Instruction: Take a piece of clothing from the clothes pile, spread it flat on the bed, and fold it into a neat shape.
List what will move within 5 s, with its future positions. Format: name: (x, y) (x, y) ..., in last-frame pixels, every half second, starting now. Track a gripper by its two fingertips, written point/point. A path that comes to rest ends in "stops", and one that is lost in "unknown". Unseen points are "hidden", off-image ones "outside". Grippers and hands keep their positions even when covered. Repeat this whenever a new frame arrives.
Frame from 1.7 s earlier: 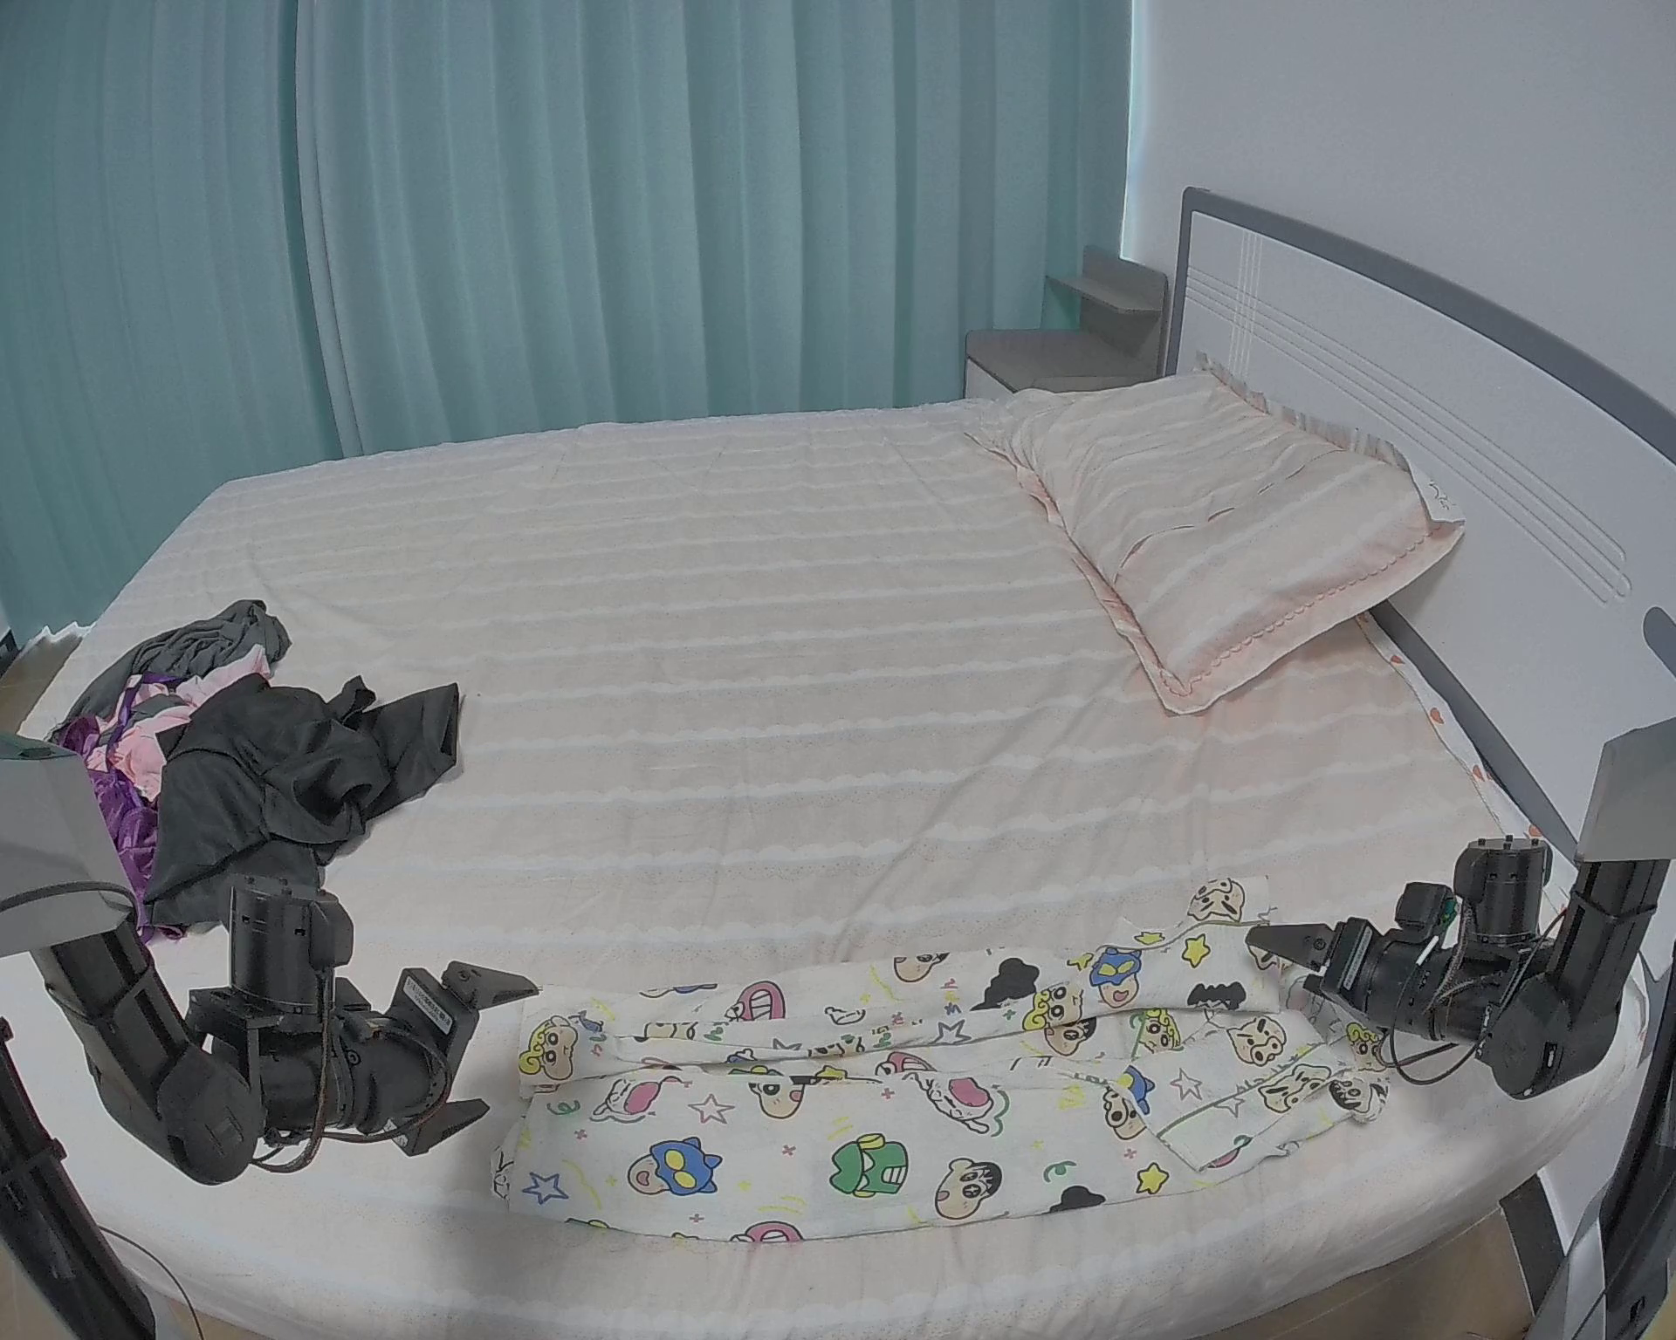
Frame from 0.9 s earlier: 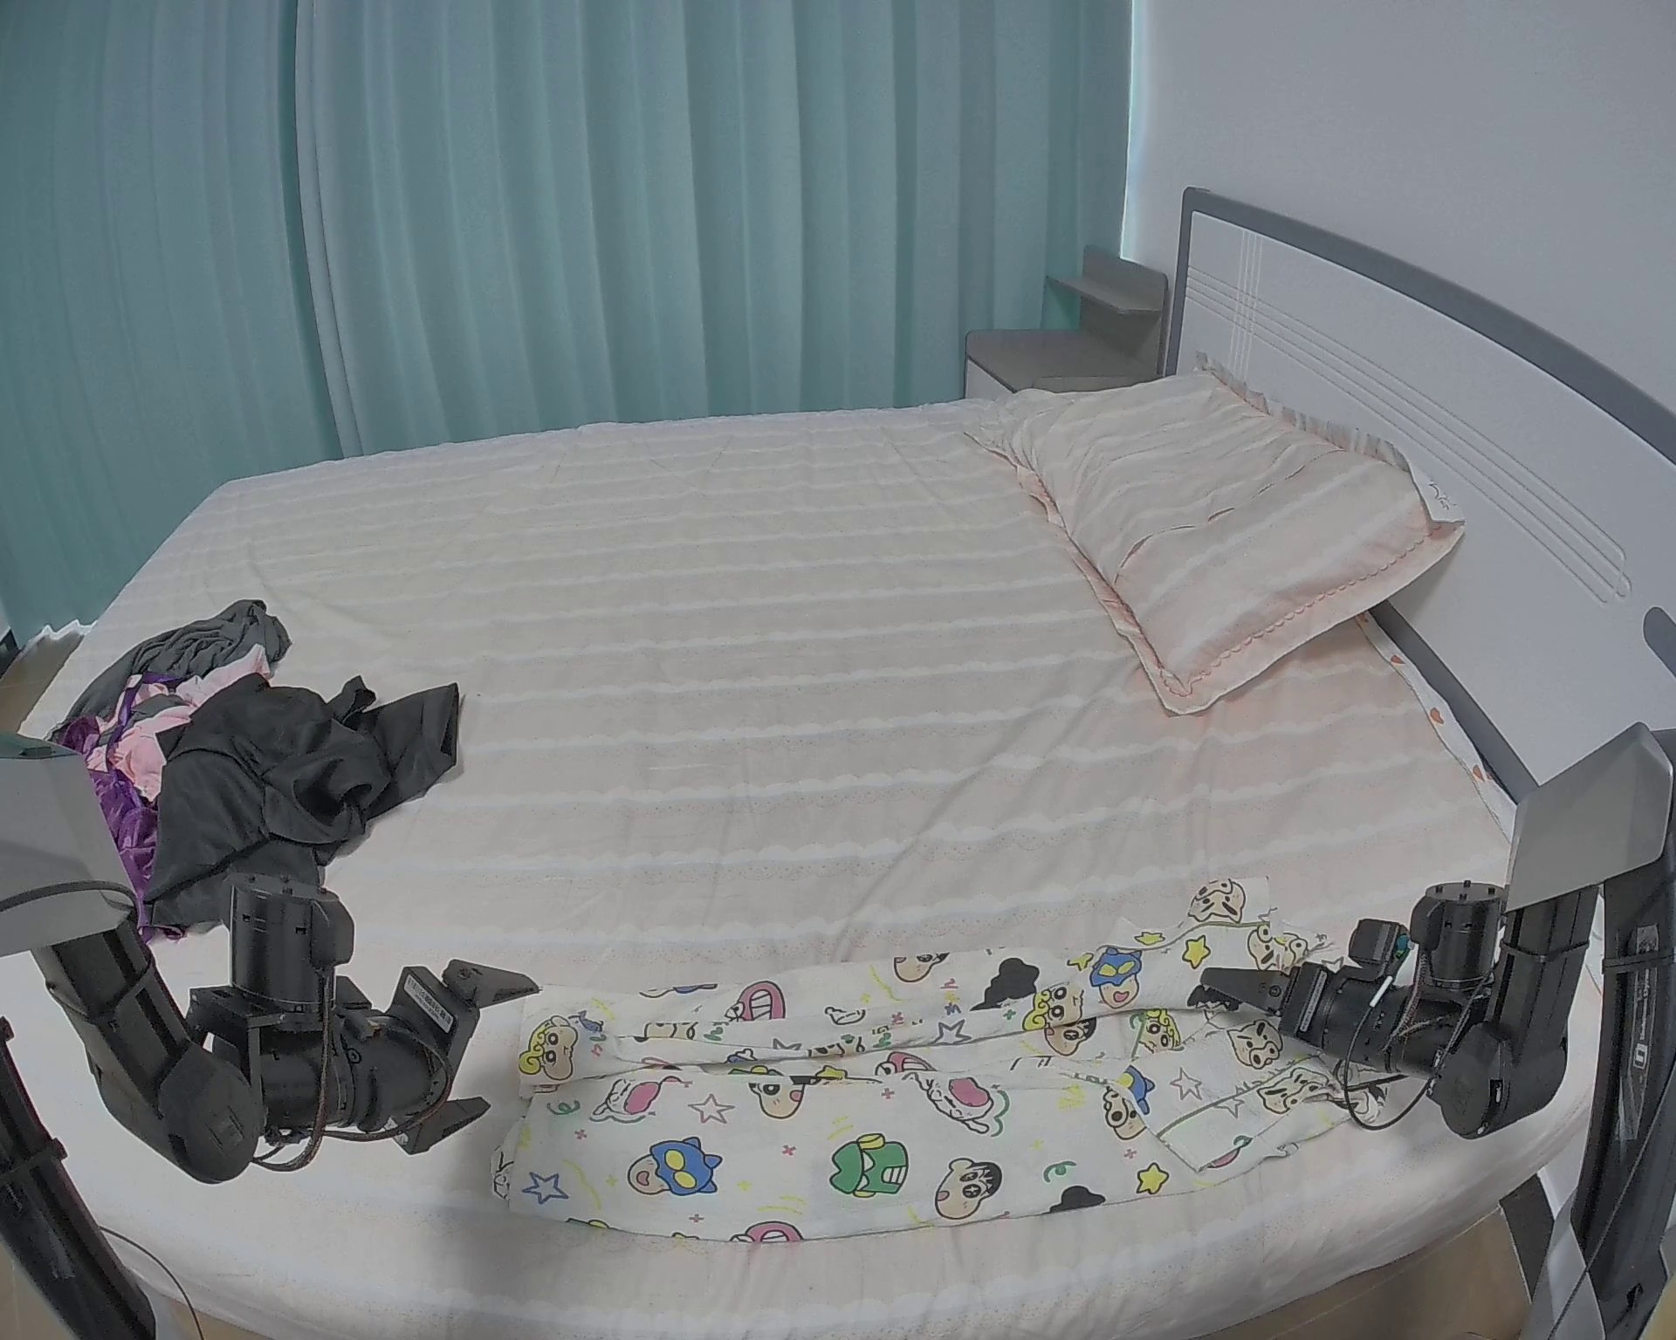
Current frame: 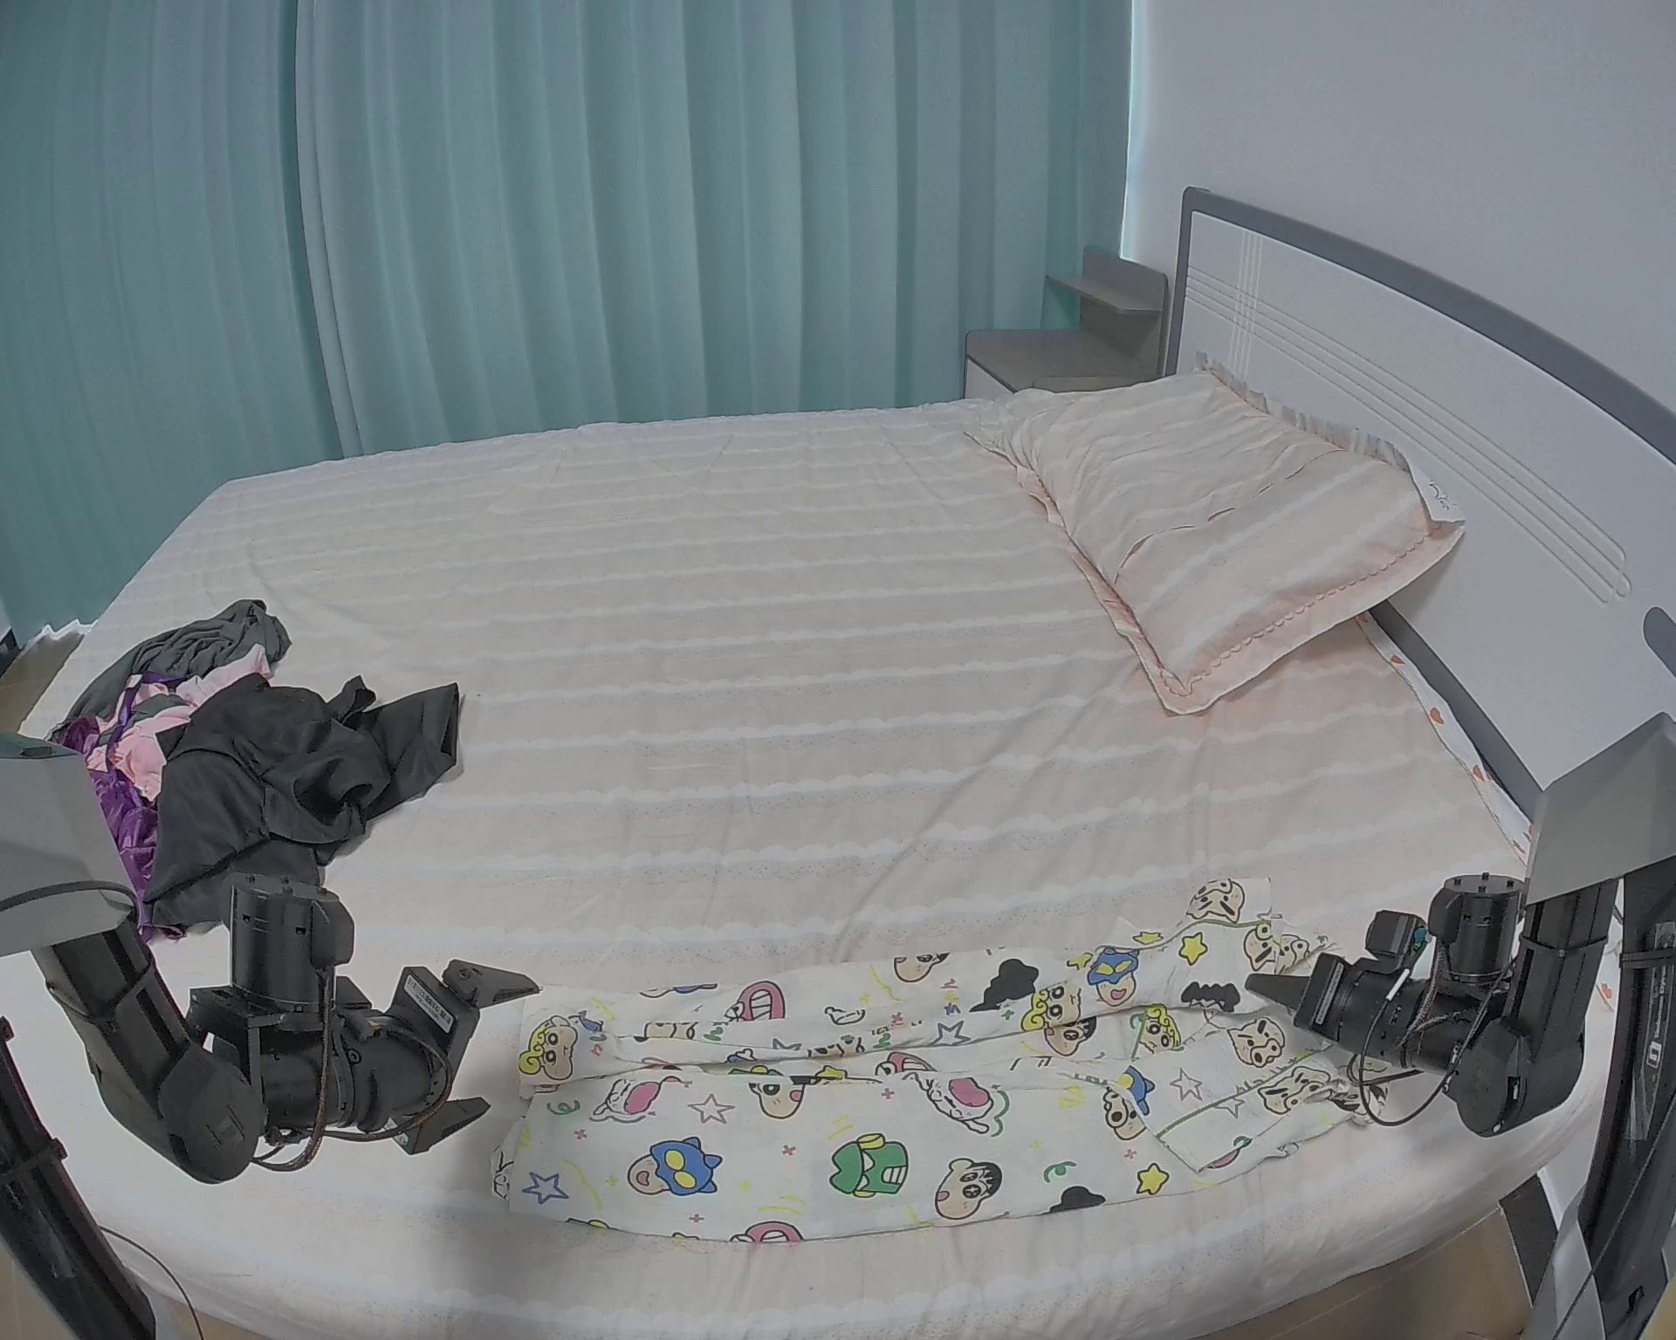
white cartoon-print shirt: (932, 1078) (937, 1083) (941, 1087) (943, 1089) (943, 1074) (945, 1036) (978, 1025) (1032, 1031) stops
robot's left gripper: (487, 1100)/(533, 989) (487, 1100)/(533, 989) (487, 1100)/(533, 989) (487, 1100)/(533, 989) (488, 1099)/(534, 988) (487, 1088)/(531, 975) (486, 1085)/(530, 972) (549, 1007)/(623, 914) (666, 992)/(771, 941) (668, 1005)/(776, 967) (674, 990)/(778, 958)
robot's right gripper: (1251, 980)/(1253, 981) (1287, 989)/(1289, 990) (1306, 1012)/(1308, 1013) (1290, 988)/(1341, 1022) (1297, 975)/(1350, 1010) (1300, 971)/(1354, 1006) (1311, 925)/(1359, 967) (1295, 933)/(1343, 974) (1287, 942)/(1336, 982) stops

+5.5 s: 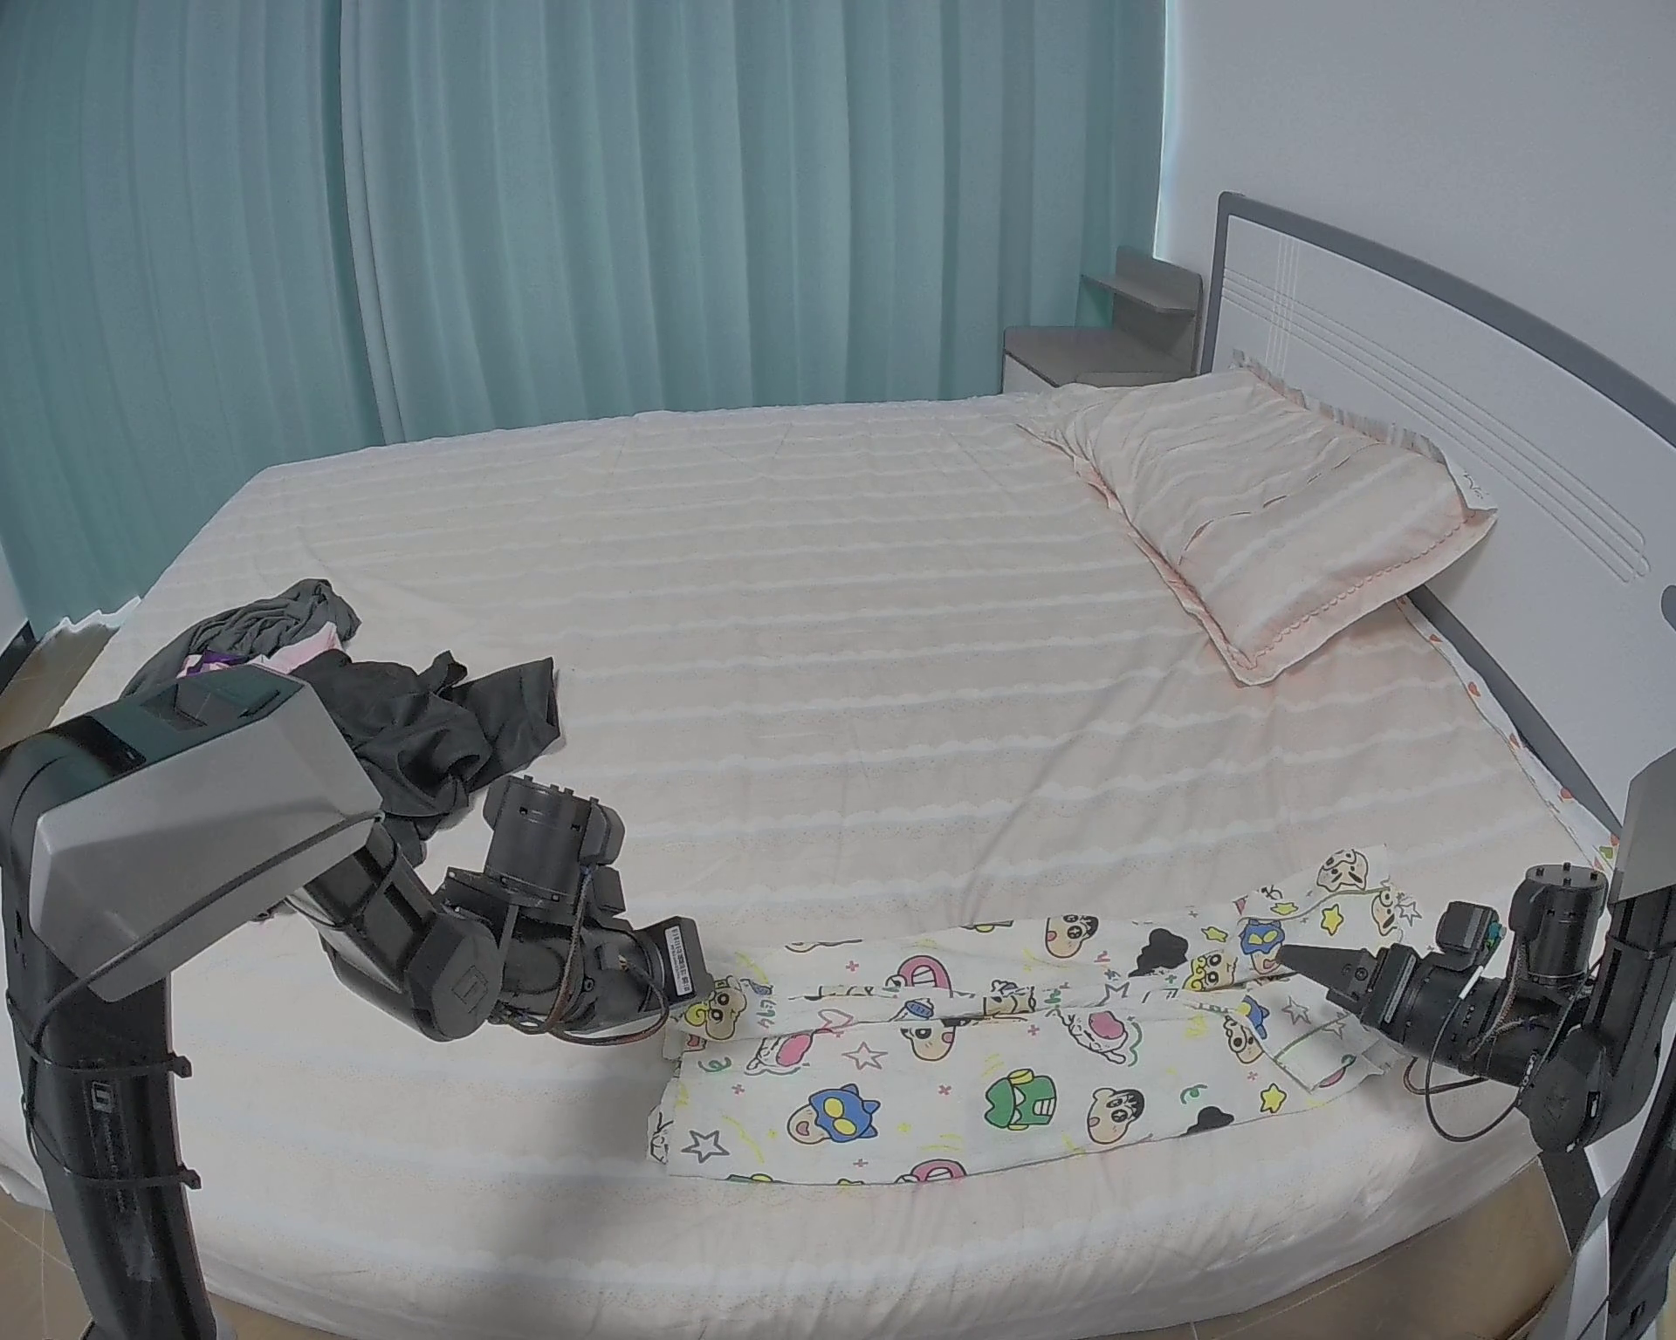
white cartoon-print shirt: (1032, 1031) (1032, 1031) (1032, 1031) (1032, 1031) (1032, 1031) (1032, 1031) (1033, 1030) (1034, 1029) (1022, 991) (1016, 980) (1025, 1001)
robot's left gripper: (706, 984)/(710, 983) (680, 1033)/(683, 1032) (676, 1062)/(680, 1061) (678, 1064)/(681, 1063) (678, 1060)/(681, 1059) (672, 1052)/(676, 1051) (670, 1038)/(674, 1037) (674, 974)/(678, 973) (684, 820)/(687, 819) (679, 794)/(682, 792) (665, 884)/(669, 883)
robot's right gripper: (1283, 954)/(1332, 992) (1282, 956)/(1331, 995) (1310, 935)/(1358, 978) (1333, 925)/(1378, 975) (1322, 945)/(1372, 996) (1324, 912)/(1370, 972) (1354, 935)/(1355, 937) (1368, 909)/(1369, 911) (1376, 861)/(1378, 863) (1381, 834)/(1383, 836) (1384, 866)/(1386, 869)

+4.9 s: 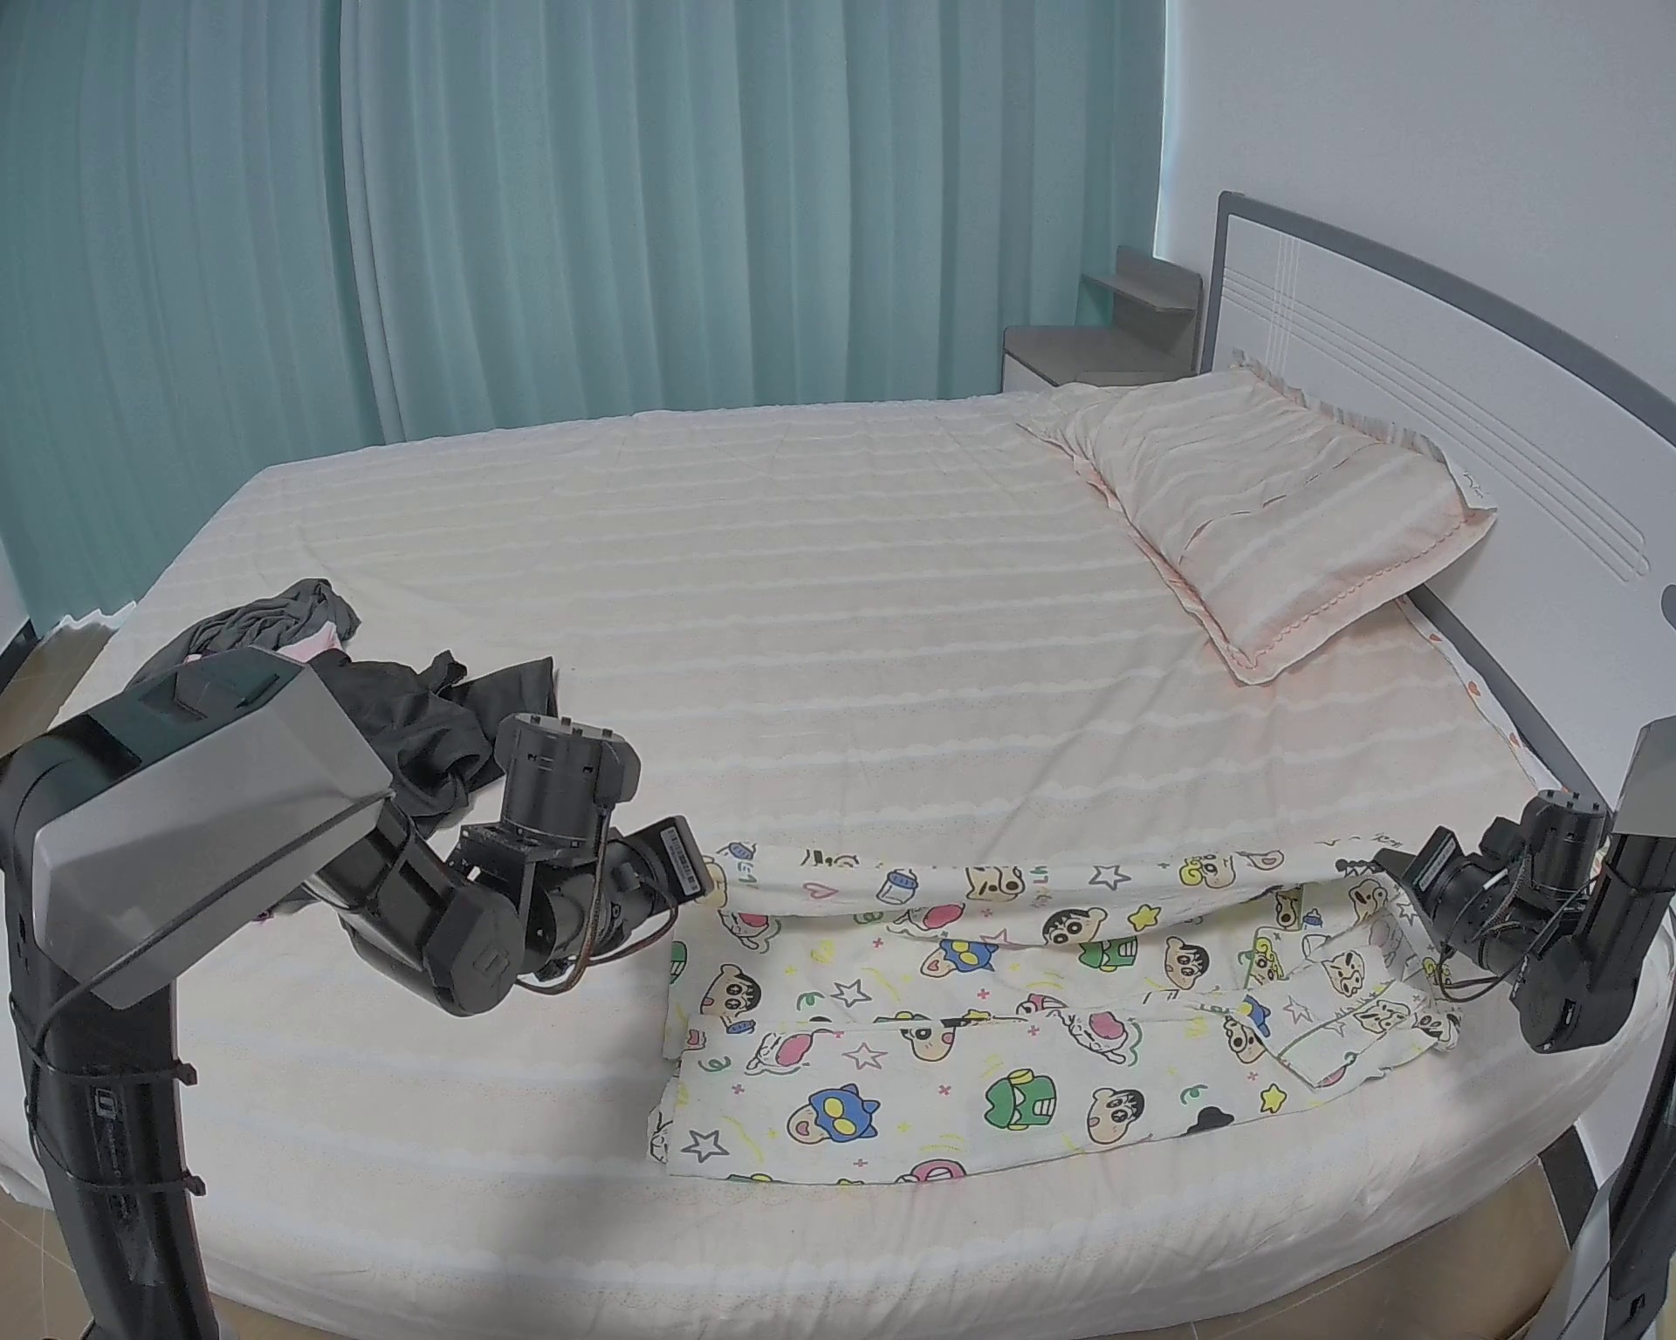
robot's left gripper: (669, 862)/(673, 861) (656, 954)/(660, 952) (673, 1016)/(677, 1015) (600, 1042)/(711, 999) (549, 1050)/(630, 962) (531, 1068)/(591, 965) (529, 1101)/(585, 999) (544, 1116)/(592, 1008) stops
robot's right gripper: (1383, 856)/(1384, 858) (1383, 903)/(1384, 905) (1386, 932)/(1387, 934) (1373, 894)/(1420, 950) (1335, 844)/(1378, 908) (1317, 861)/(1358, 925) (1353, 828)/(1400, 907) (1337, 947)/(1373, 1050) (1316, 961)/(1354, 1059) (1313, 989)/(1345, 1066) (1335, 1034)/(1337, 1038)

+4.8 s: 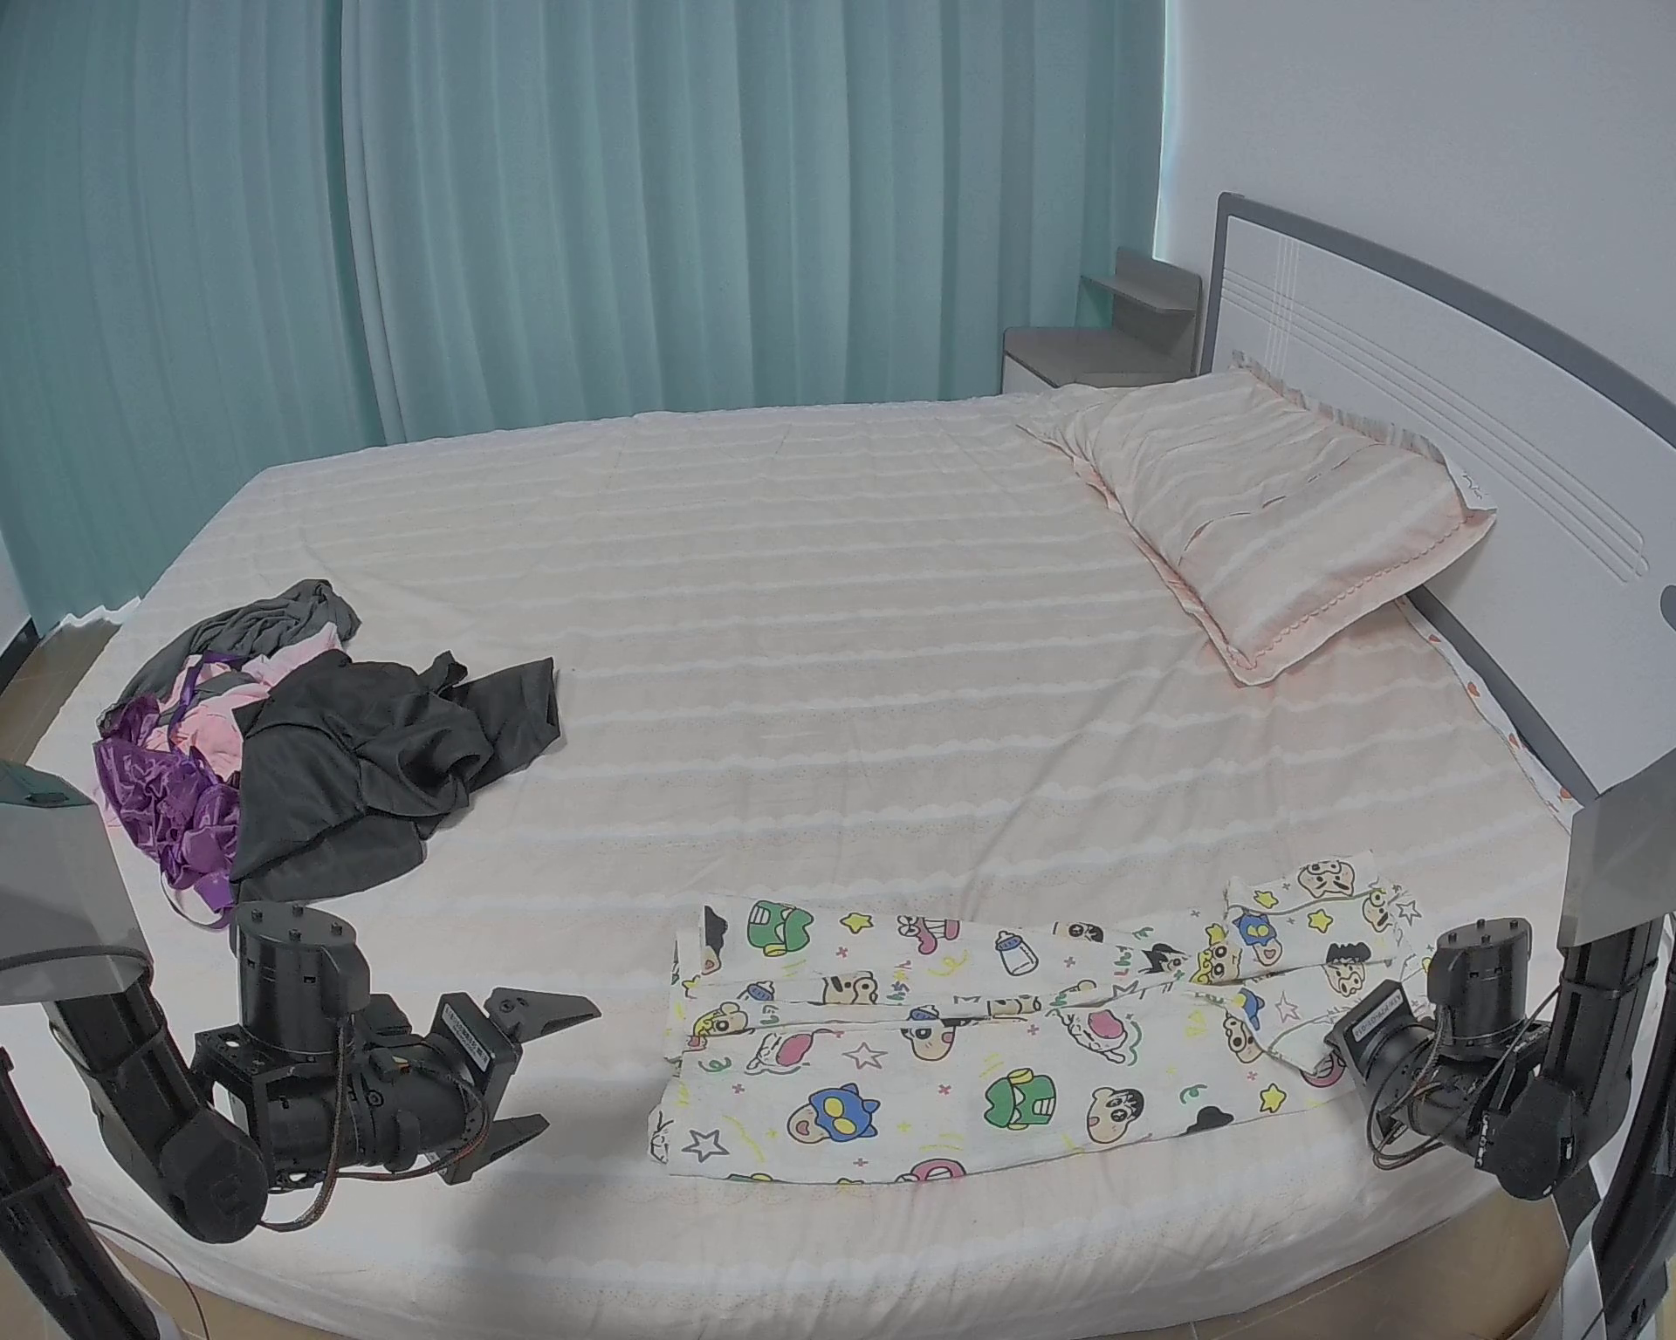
white cartoon-print shirt: (1029, 1026) (1032, 1026) (1034, 1029) (1034, 1032) (1034, 1035) (1032, 1063) (1013, 1070) (990, 1081) stops
robot's left gripper: (545, 1118)/(593, 1011) (544, 1118)/(592, 1011) (544, 1119)/(592, 1012) (563, 1082)/(622, 982) (591, 1044)/(669, 951) (591, 1076)/(673, 988) (608, 1105)/(699, 1026) (585, 1075)/(701, 1054) (609, 1063)/(722, 1044) (628, 1088)/(744, 1075) (673, 1081)/(688, 1079)
robot's right gripper: (1332, 1037)/(1334, 1040) (1330, 1060)/(1332, 1064) (1321, 1065)/(1339, 1092) (1320, 962)/(1373, 1052) (1339, 925)/(1382, 1018) (1339, 926)/(1381, 1021) stops

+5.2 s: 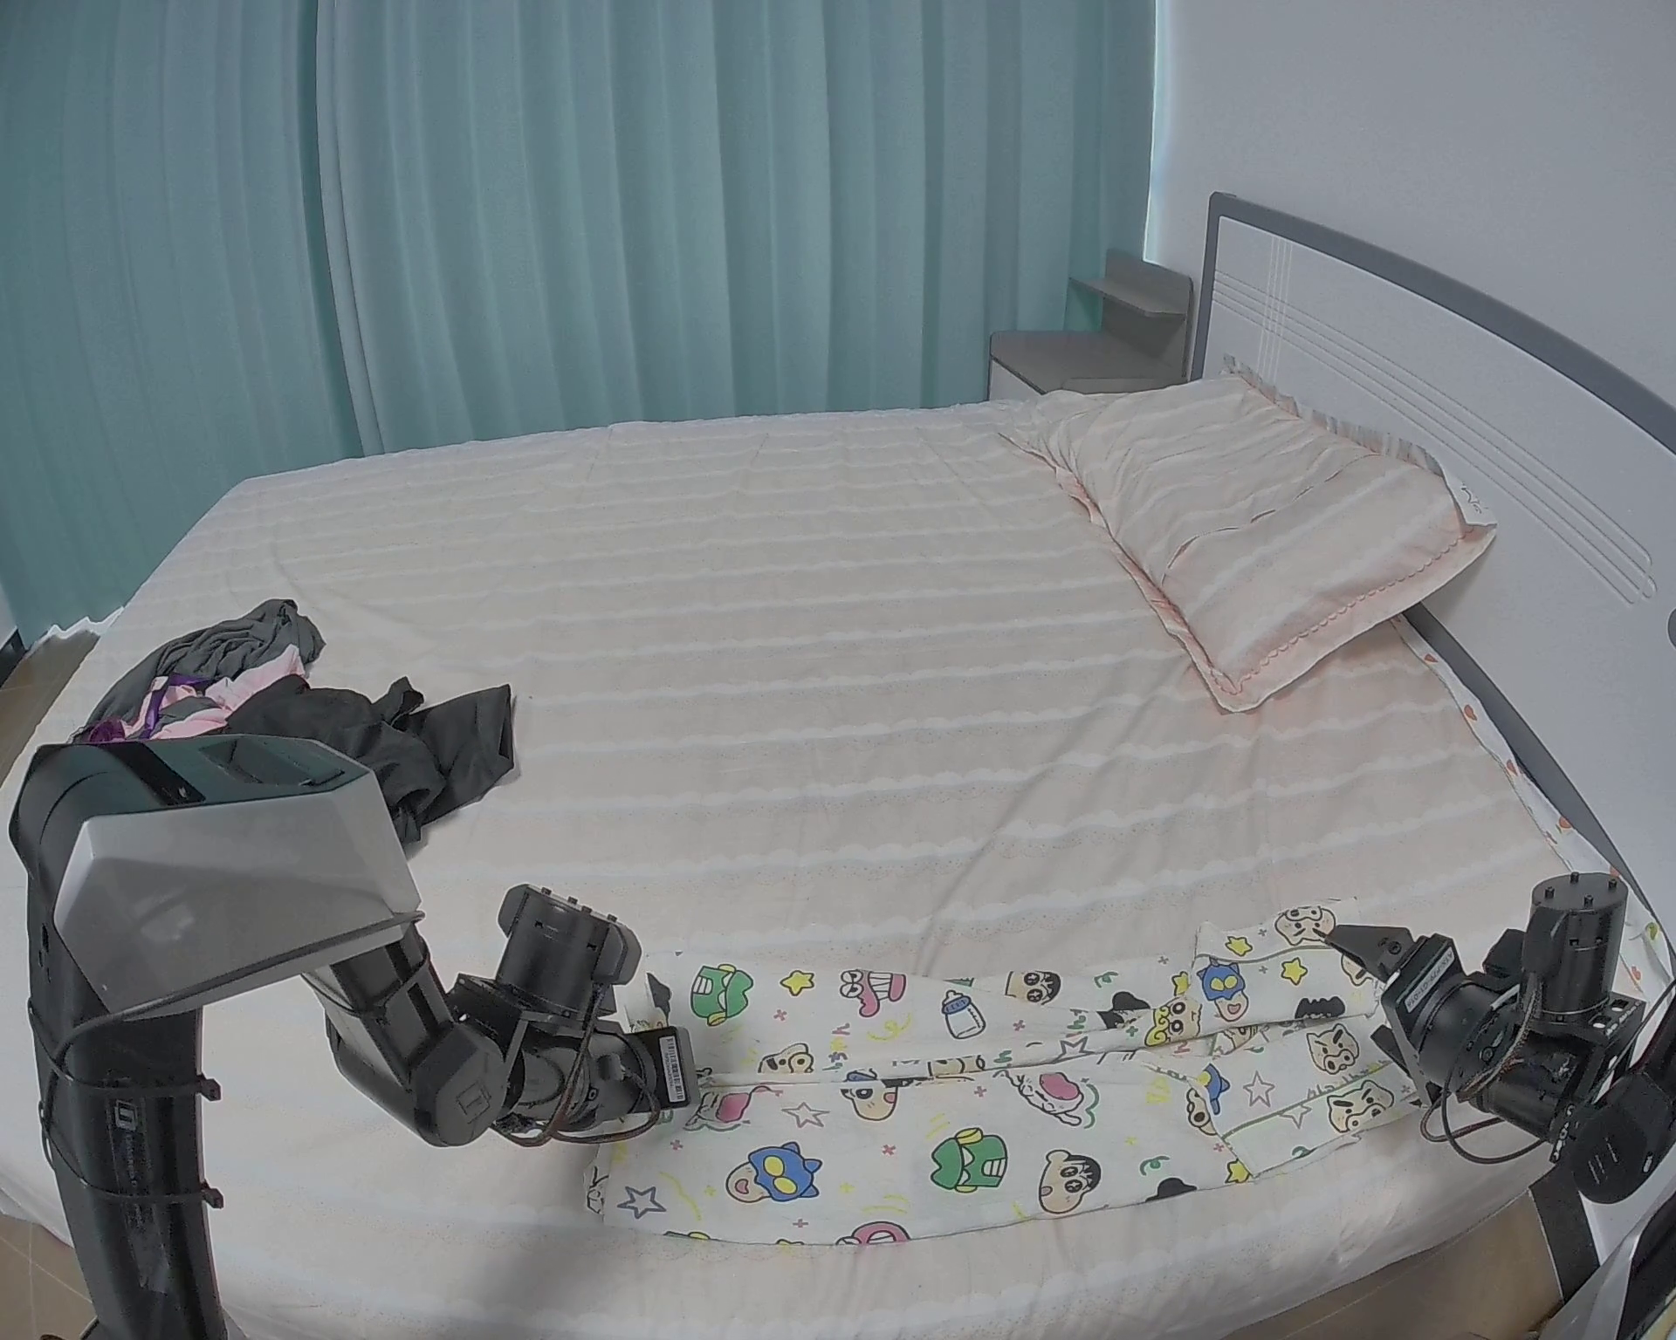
white cartoon-print shirt: (987, 1084) (958, 1083) (889, 1077) (770, 1070) (708, 1068) (763, 1063) (849, 1047) (902, 1052) (916, 1062) (917, 1065) (917, 1044)
robot's left gripper: (674, 1077)/(681, 1076) (611, 1056)/(618, 1054) (504, 1025)/(510, 1022) (327, 966)/(331, 961) (303, 919)/(307, 914) (571, 843)/(579, 838) (886, 835)/(895, 829) (976, 812)/(985, 805) (931, 852)/(1063, 745) (823, 898)/(954, 784) (596, 1000)/(695, 858)

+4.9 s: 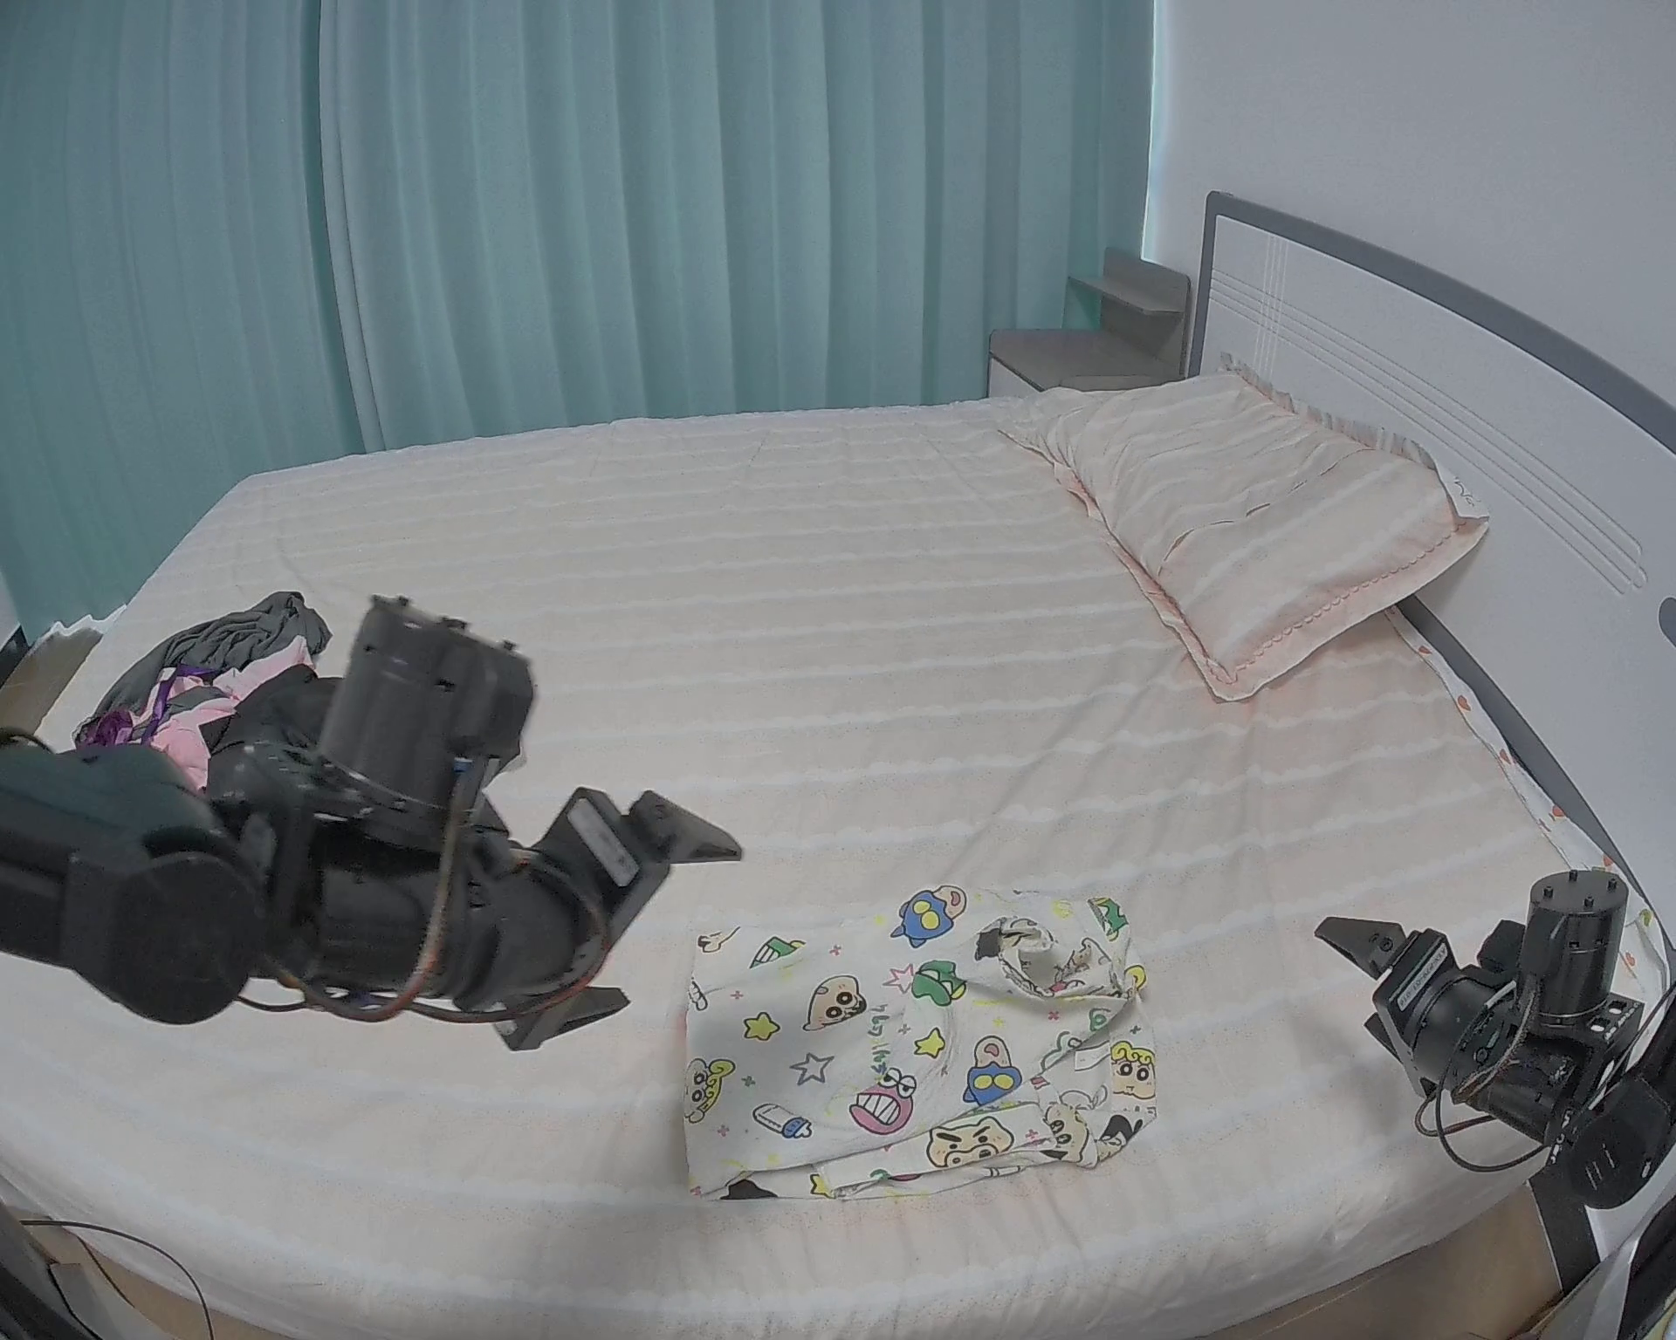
white cartoon-print shirt: (917, 1047) (917, 1026) (975, 1021) (1017, 1022) (1027, 1029) (1027, 1029) (1027, 1029) (1029, 1029) (1034, 1029) stops
robot's left gripper: (624, 991)/(730, 854) (491, 966)/(538, 790) (461, 971)/(491, 793) (469, 992)/(496, 816) (472, 1001)/(499, 827) (473, 1003)/(499, 828) (473, 1002)/(500, 828) (473, 1003)/(501, 829) (476, 1009)/(504, 834) stops
robot's right gripper: (1324, 930)/(1371, 1020) (1257, 895)/(1324, 966) (1121, 912)/(1220, 943) (1074, 953)/(1186, 959) (1071, 960)/(1185, 951) (1097, 933)/(1214, 919) (1080, 953)/(1196, 928) (1167, 964)/(1173, 962) (1231, 1034)/(1236, 1033) (1274, 1111)/(1278, 1109) (1277, 1121)/(1298, 1115)

